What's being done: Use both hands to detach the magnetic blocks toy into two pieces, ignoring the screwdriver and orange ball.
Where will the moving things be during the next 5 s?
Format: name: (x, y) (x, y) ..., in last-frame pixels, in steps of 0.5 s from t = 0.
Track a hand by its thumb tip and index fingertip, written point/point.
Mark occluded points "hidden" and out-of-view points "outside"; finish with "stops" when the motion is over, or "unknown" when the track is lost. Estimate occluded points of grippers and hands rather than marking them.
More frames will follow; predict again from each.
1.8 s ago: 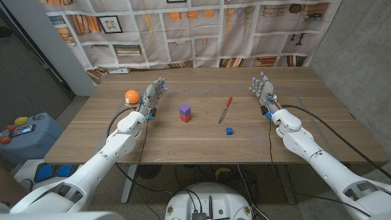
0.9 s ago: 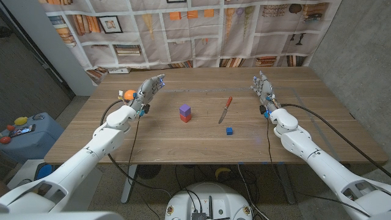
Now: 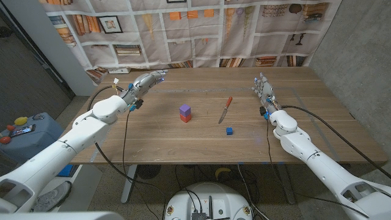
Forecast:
left robot hand: (162, 76)/(167, 71) (169, 77)/(172, 72) (173, 82)/(175, 75) (176, 88)/(180, 78) (178, 93)/(184, 81) (178, 98)/(187, 85) (178, 103)/(189, 90) (179, 108)/(190, 94) (180, 111)/(192, 98) (181, 113)/(193, 100) (181, 114)/(193, 102)

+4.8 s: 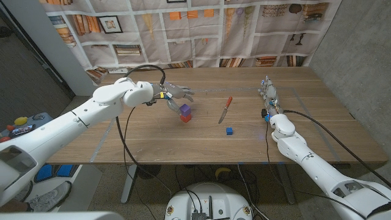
purple magnetic cube: (185, 110) (185, 110) (185, 110) (185, 110) (185, 111) (185, 110) (184, 105) (184, 102) (185, 98) (186, 95) (187, 91)
red magnetic cube: (186, 117) (186, 117) (186, 117) (186, 117) (186, 117) (185, 116) (184, 112) (185, 108) (187, 105) (189, 101) (192, 98)
left robot hand: (181, 114)/(193, 101) (181, 114)/(191, 104) (181, 114)/(190, 106) (182, 114)/(189, 106) (182, 114)/(188, 106) (182, 114)/(187, 105) (182, 109)/(186, 100) (182, 105)/(185, 97) (184, 102)/(185, 93) (185, 99)/(185, 89) (186, 95)/(185, 86)

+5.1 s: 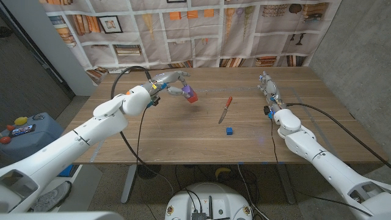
purple magnetic cube: (188, 91) (191, 88) (194, 85) (199, 82) (203, 79) (206, 76) (209, 75) (212, 74) (214, 74) (216, 73) (217, 74)
red magnetic cube: (192, 97) (196, 93) (201, 89) (207, 86) (212, 82) (216, 78) (219, 77) (221, 75) (223, 74) (226, 74) (227, 74)
left robot hand: (186, 95)/(185, 86) (191, 92)/(188, 82) (197, 89)/(191, 79) (202, 87)/(195, 78) (205, 82)/(199, 75) (208, 79)/(201, 73) (210, 77)/(203, 72) (212, 76)/(206, 71) (214, 75)/(208, 71) (216, 74)/(210, 70) (217, 74)/(212, 71)
right robot hand: (261, 78)/(265, 73) (259, 77)/(263, 72) (256, 76)/(260, 72) (253, 76)/(256, 72) (248, 75)/(251, 72) (245, 75)/(247, 72) (244, 75)/(244, 72) (243, 76)/(242, 72) (242, 77)/(240, 73) (241, 77)/(240, 73) (238, 77)/(238, 73)

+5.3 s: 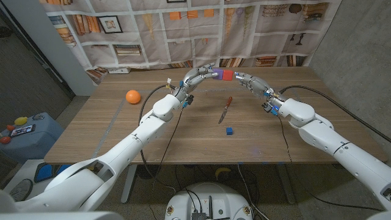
robot's right hand: (234, 74) (231, 74) (230, 74) (230, 75) (230, 76) (230, 77) (228, 78) stops

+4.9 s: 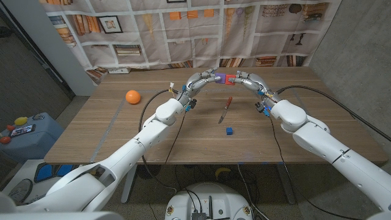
purple magnetic cube: (221, 78) (221, 78) (222, 78) (220, 78) (218, 79) (215, 81) (211, 82) (207, 83) (202, 85) (197, 86) (194, 88)
red magnetic cube: (230, 79) (231, 79) (232, 78) (233, 77) (235, 78) (236, 79) (238, 81) (239, 83) (239, 85) (239, 87) (241, 90)
left robot hand: (221, 78)/(215, 75) (221, 78)/(216, 75) (221, 78)/(216, 75) (219, 78)/(214, 75) (218, 79)/(213, 76) (214, 81)/(209, 77) (211, 83)/(206, 78) (208, 84)/(202, 79) (203, 85)/(198, 80) (198, 87)/(193, 80) (195, 89)/(190, 82)
right robot hand: (229, 79)/(236, 76) (229, 79)/(236, 76) (230, 78)/(237, 75) (232, 77)/(238, 75) (233, 78)/(239, 75) (234, 80)/(241, 77) (236, 82)/(243, 78) (237, 84)/(244, 80) (237, 86)/(244, 81) (237, 88)/(245, 83) (239, 91)/(246, 85)

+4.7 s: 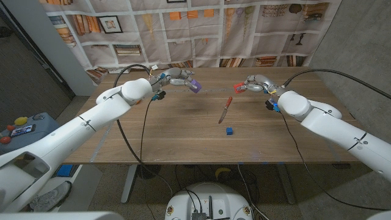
purple magnetic cube: (195, 86) (194, 89) (192, 92) (192, 97) (192, 102) (191, 104) (191, 107) (190, 110) (190, 111) stops
red magnetic cube: (239, 88) (242, 91) (245, 95) (246, 98) (248, 102) (248, 105) (249, 107) stops
left robot hand: (196, 87)/(191, 81) (195, 91)/(190, 83) (194, 95)/(189, 85) (193, 101)/(190, 91) (192, 105)/(190, 96) (192, 108)/(190, 99) (191, 110)/(189, 101) (190, 113)/(189, 103) (190, 115)/(188, 105) stops
right robot hand: (237, 89)/(245, 83) (240, 93)/(247, 86) (243, 97)/(248, 89) (245, 101)/(250, 92) (247, 105)/(250, 96) (247, 108)/(250, 99) (248, 110)/(250, 101) (248, 111)/(250, 103) stops

